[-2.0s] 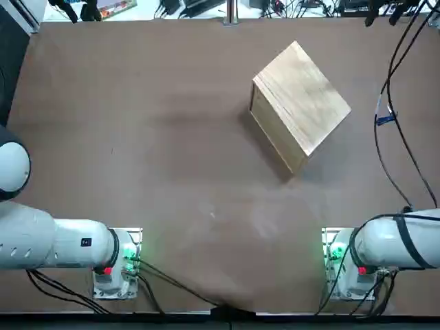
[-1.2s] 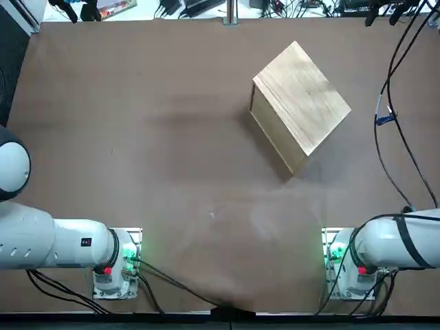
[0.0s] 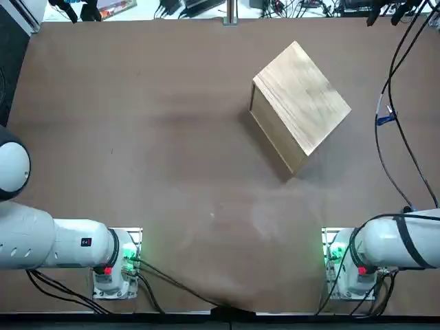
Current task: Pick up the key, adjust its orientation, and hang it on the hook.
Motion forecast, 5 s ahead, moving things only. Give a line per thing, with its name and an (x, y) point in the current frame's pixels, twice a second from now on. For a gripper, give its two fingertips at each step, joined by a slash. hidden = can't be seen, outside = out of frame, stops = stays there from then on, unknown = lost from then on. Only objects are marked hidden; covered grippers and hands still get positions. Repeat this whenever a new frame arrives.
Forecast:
right gripper: (369, 25)/(394, 25) (373, 25)/(399, 31) (386, 29)/(409, 43) (407, 34)/(424, 55) (420, 42)/(430, 66) (410, 64)/(417, 87) (397, 85)/(404, 107) (387, 104)/(394, 124) (380, 111)/(388, 131) (378, 113)/(386, 132) (377, 116)/(383, 132)

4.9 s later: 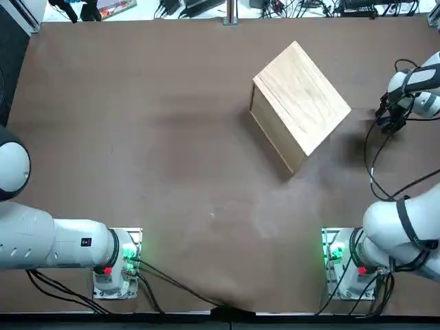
key with blue tag: (386, 118) (386, 120) (386, 111) (386, 103) (385, 93) (382, 79) (377, 66) (362, 60) (347, 54) (332, 50) (321, 51)
right gripper: (377, 115)/(384, 133) (378, 121)/(382, 128) (378, 114)/(382, 120) (379, 107)/(382, 112) (378, 99)/(381, 104) (376, 85)/(379, 90) (372, 73)/(375, 77) (360, 68)/(363, 72) (347, 63)/(351, 66) (335, 59)/(339, 62) (327, 59)/(331, 61)

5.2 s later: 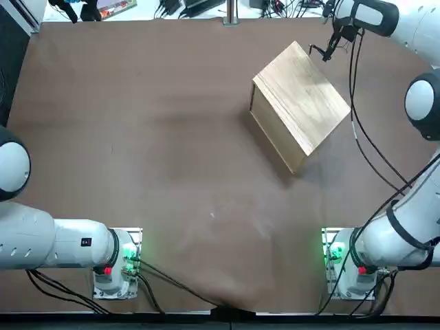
key with blue tag: (318, 52) (313, 53) (311, 55) (310, 58) (309, 59) (309, 59) hidden hidden hidden hidden hidden
right gripper: (324, 59)/(327, 60) (319, 59)/(322, 61) (316, 60)/(319, 62) (313, 61)/(316, 63) (313, 61)/(315, 63) (312, 61)/(315, 63) (313, 61)/(316, 64) (313, 61)/(316, 65) (314, 57)/(316, 65) (317, 47)/(317, 65) (321, 40)/(319, 58)

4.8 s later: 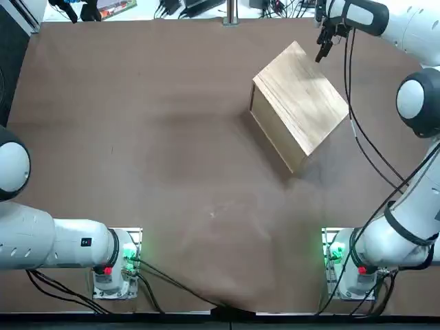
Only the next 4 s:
right gripper: (318, 43)/(317, 62) (326, 33)/(323, 51) (333, 23)/(328, 41) (346, 13)/(338, 31) (355, 19)/(373, 19) (366, 17)/(388, 16) (371, 21)/(397, 20) (371, 24)/(396, 24) (372, 25)/(397, 24)

